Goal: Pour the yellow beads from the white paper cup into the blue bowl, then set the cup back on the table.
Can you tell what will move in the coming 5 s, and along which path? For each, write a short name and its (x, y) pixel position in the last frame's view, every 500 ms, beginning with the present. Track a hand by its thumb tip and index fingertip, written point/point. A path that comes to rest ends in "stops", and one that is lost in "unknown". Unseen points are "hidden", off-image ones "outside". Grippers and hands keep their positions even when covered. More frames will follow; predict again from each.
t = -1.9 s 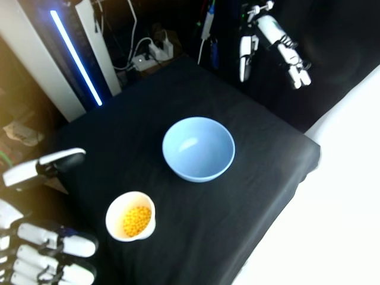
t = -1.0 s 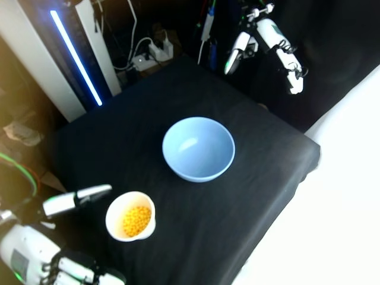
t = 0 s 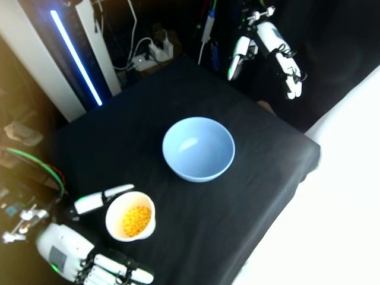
white paper cup: (131, 217) (131, 217) (131, 220) (132, 220) (133, 218) (134, 215) (152, 190) (169, 169) (182, 165) (186, 163) (188, 164)
yellow beads: (137, 221) (137, 221) (137, 223) (138, 224) (139, 221) (140, 219) (155, 198) (170, 179) hidden hidden hidden
left robot hand: (132, 187)/(152, 277) (137, 192)/(155, 283) (140, 191)/(155, 284) (142, 192)/(160, 274) (143, 192)/(161, 252) (145, 191)/(163, 230) (155, 172)/(180, 206) (165, 156)/(195, 185) (173, 156)/(208, 181) (176, 157)/(213, 175) (177, 159)/(214, 172)
right robot hand: (230, 80)/(290, 97) (228, 81)/(287, 100) (227, 81)/(287, 101) (229, 84)/(286, 103) (229, 85)/(285, 104) (230, 87)/(285, 105) (231, 88)/(283, 105) (231, 90)/(282, 107) (229, 92)/(279, 110) (227, 94)/(277, 113) (225, 94)/(275, 114)

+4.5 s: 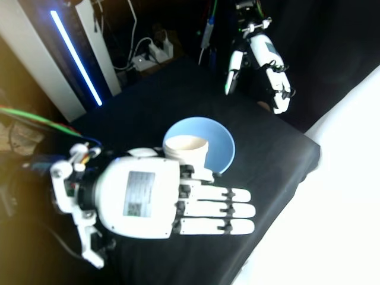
white paper cup: (186, 163) (188, 164) (189, 165) (191, 166) (192, 167) (192, 168) (192, 169) (191, 167) (191, 165) (191, 165) (187, 169)
left robot hand: (176, 157)/(213, 175) (177, 159)/(214, 172) (177, 162)/(215, 170) (177, 165)/(216, 169) (179, 168)/(218, 170) (180, 170)/(220, 172) (177, 175)/(220, 175) (175, 173)/(218, 174) (173, 172)/(218, 172) (173, 171)/(219, 171) (169, 173)/(215, 177)
right robot hand: (227, 94)/(277, 113) (225, 94)/(275, 114) (223, 94)/(274, 115) (222, 94)/(273, 116) (220, 94)/(273, 117) (218, 94)/(273, 117) (214, 91)/(271, 118) stops

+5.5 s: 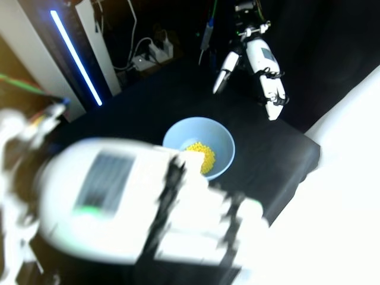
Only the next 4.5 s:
white paper cup: (173, 185) (138, 213) (108, 238) (114, 229) (123, 219) (126, 215) stops
left robot hand: (156, 183)/(207, 201) (135, 193)/(169, 237) (115, 209)/(140, 261) (126, 202)/(147, 250) (136, 193)/(153, 237) (136, 190)/(158, 237) (130, 180)/(158, 263) (113, 183)/(140, 278) (79, 155)/(82, 247) (22, 123)/(0, 229)
right robot hand: (214, 93)/(271, 119) (213, 93)/(272, 119) (212, 92)/(273, 119) (212, 92)/(271, 119) (210, 95)/(266, 122) (208, 95)/(264, 123) (207, 93)/(264, 123) (201, 89)/(261, 121) (207, 53)/(279, 83) (212, 7)/(306, 29)

